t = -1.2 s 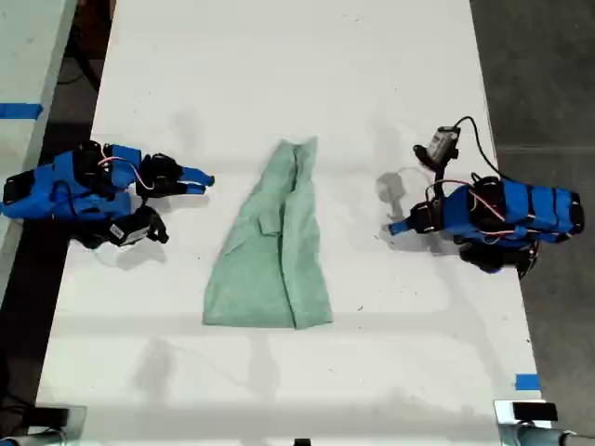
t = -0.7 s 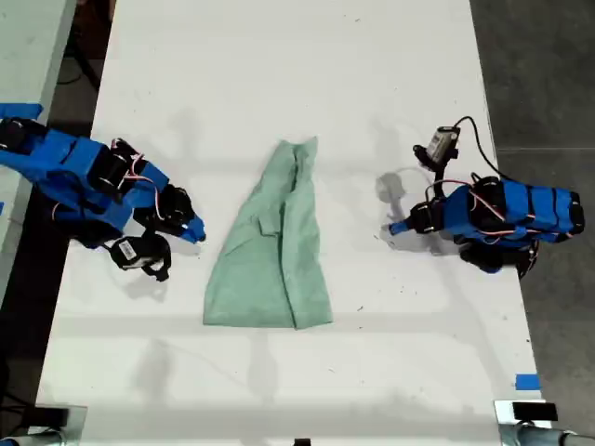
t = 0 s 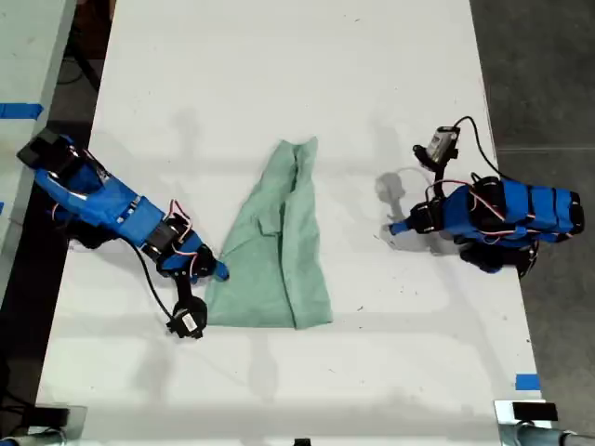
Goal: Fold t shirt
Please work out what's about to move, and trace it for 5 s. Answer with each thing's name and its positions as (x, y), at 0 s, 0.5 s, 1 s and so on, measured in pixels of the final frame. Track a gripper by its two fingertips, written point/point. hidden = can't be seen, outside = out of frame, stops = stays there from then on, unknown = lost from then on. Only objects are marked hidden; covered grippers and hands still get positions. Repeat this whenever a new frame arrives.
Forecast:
robot's left gripper: (209, 290)/(229, 288) (221, 298)/(222, 298) (215, 271)/(216, 271) (277, 270)/(278, 270) (274, 271)/(285, 272) (198, 216)/(199, 216) (206, 222)/(207, 220) (209, 190)/(215, 185) stops

